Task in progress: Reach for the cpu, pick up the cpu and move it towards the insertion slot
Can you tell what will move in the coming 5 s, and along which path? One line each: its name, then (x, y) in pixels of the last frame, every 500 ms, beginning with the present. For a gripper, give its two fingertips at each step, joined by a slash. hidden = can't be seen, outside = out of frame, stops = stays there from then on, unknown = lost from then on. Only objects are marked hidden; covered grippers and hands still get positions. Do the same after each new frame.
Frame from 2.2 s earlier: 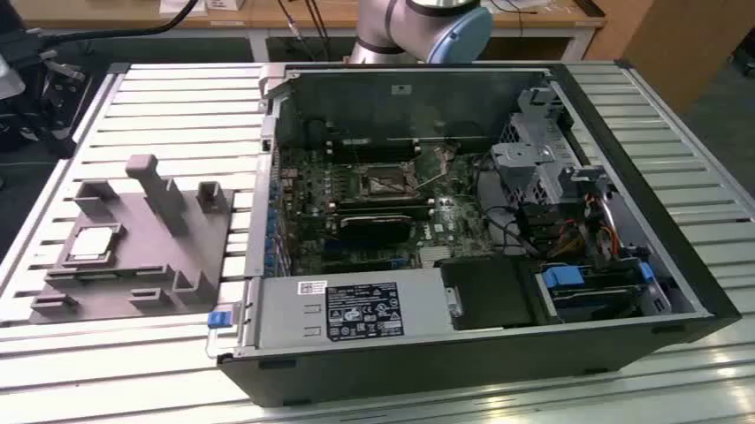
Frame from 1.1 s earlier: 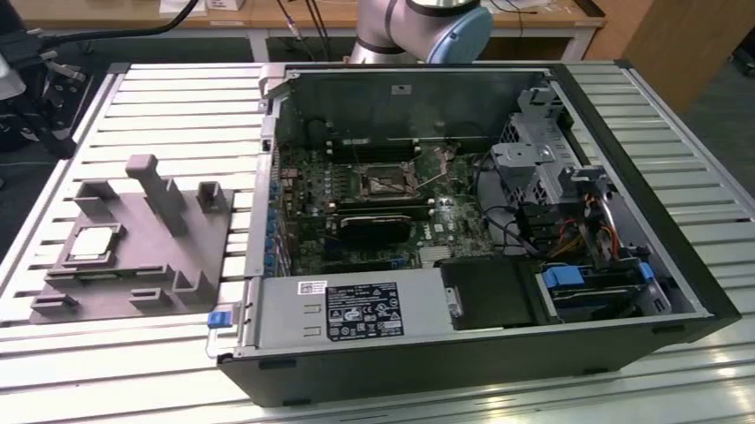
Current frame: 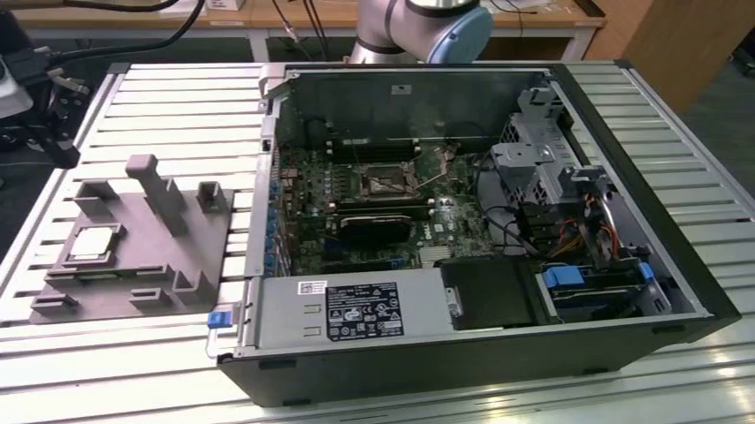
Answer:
black two-finger gripper: (65, 165)/(73, 163) (66, 169)/(74, 167) (66, 173)/(74, 171) (67, 178)/(75, 175) (67, 181)/(75, 179) (68, 185)/(77, 183) (70, 189)/(78, 187) (71, 193)/(80, 191) (72, 196)/(81, 194) (73, 199)/(81, 197) (74, 202)/(82, 200)

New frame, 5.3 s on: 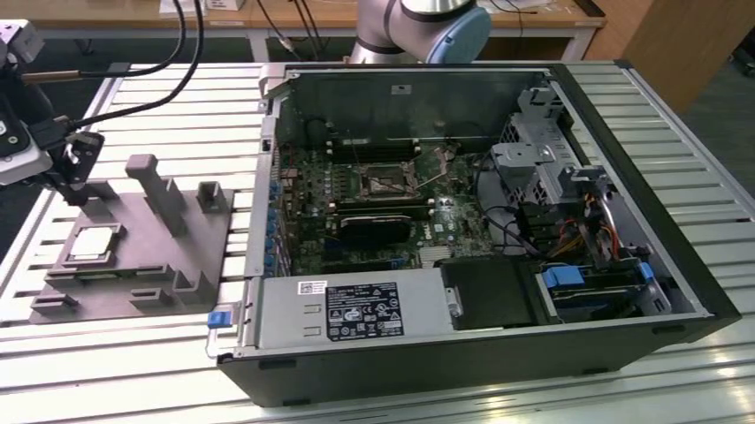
black two-finger gripper: (74, 204)/(83, 201) (73, 208)/(81, 206) (72, 213)/(80, 211) (71, 219)/(79, 217) (71, 224)/(80, 222) (72, 229)/(80, 226) (74, 233)/(82, 231) (77, 237)/(85, 235) (80, 241)/(88, 239) stops

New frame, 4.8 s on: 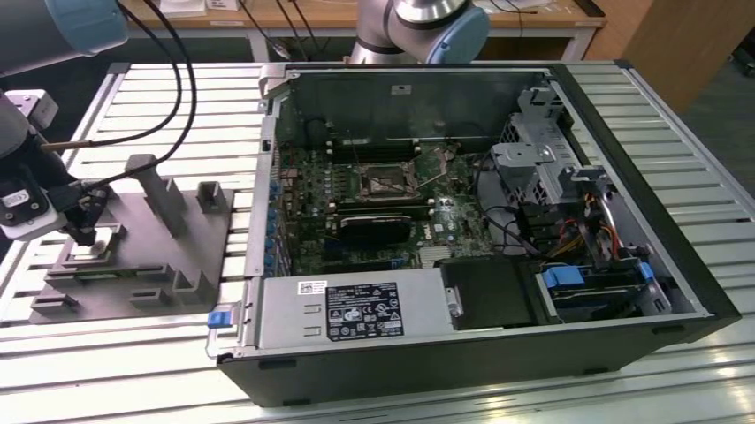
black two-finger gripper: (83, 244)/(91, 241) (76, 243)/(97, 241) (69, 243)/(104, 240) (63, 243)/(111, 239) (60, 243)/(115, 240) (61, 245)/(115, 241) stops

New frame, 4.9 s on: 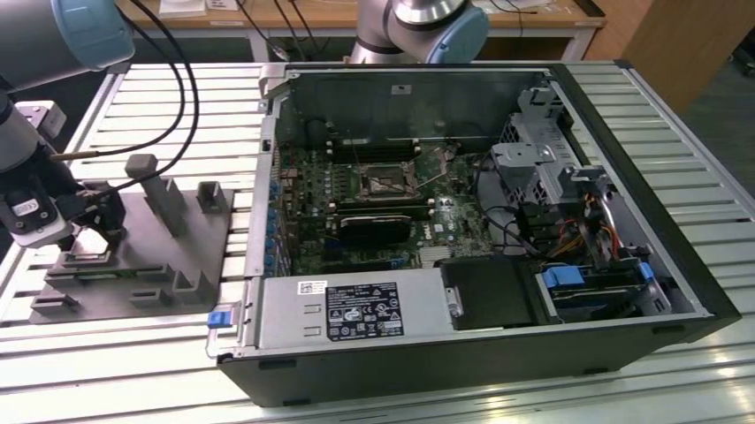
silver square CPU: (92, 243) (92, 243) (92, 243) (91, 242) (86, 238) (80, 232) (73, 226) (67, 219) (59, 213) (52, 205) (44, 198)
black two-finger gripper: (66, 247)/(117, 244) (68, 247)/(115, 244) (70, 247)/(113, 244) (69, 246)/(112, 243) (64, 242)/(108, 239) (58, 237)/(103, 233) (52, 231)/(97, 227) (45, 224)/(92, 221) (38, 217)/(86, 214) (29, 210)/(79, 206) (21, 202)/(72, 199)

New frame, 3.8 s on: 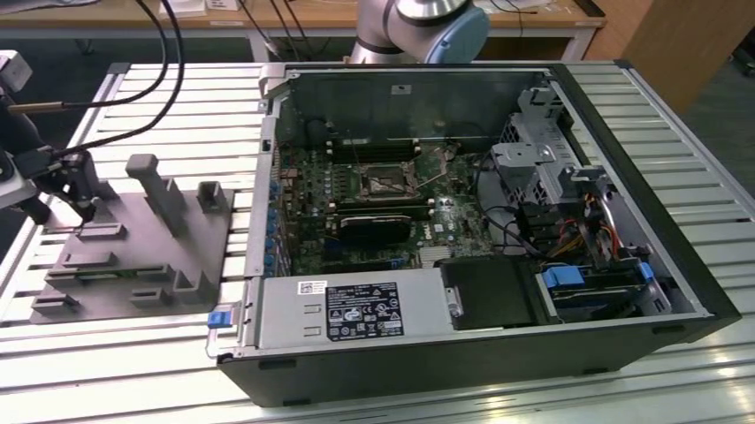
silver square CPU: (63, 216) (55, 208) (47, 201) (40, 194) (32, 186) (24, 176) (17, 165) (9, 155) (1, 144) hidden hidden
black two-finger gripper: (41, 220)/(88, 217) (33, 213)/(82, 209) (24, 205)/(75, 202) (16, 198)/(68, 194) (8, 190)/(62, 186) (5, 179)/(53, 175) (3, 168)/(45, 164) (2, 156)/(36, 152) (0, 145)/(27, 140) outside outside

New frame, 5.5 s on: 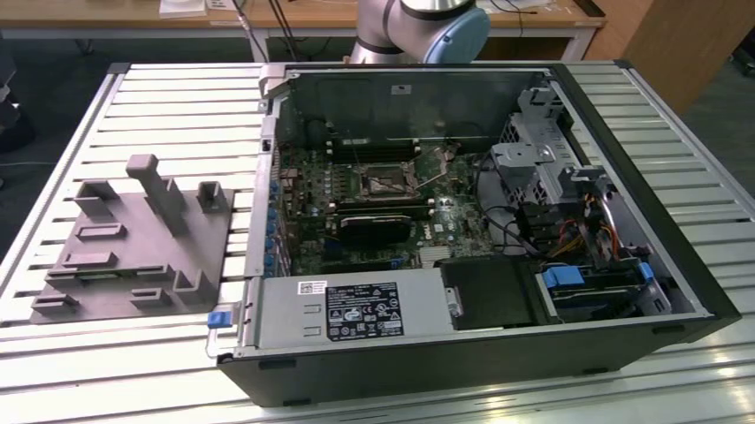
silver square CPU: hidden hidden hidden (13, 122) (28, 122) (45, 121) (63, 120) (81, 119) (100, 118) (118, 117) (136, 117)
black two-finger gripper: outside outside outside (1, 124)/(47, 120) (4, 124)/(61, 120) (17, 124)/(78, 120) (34, 124)/(95, 120) (53, 123)/(113, 120) (73, 122)/(131, 119) (92, 122)/(148, 118) (111, 121)/(165, 118)

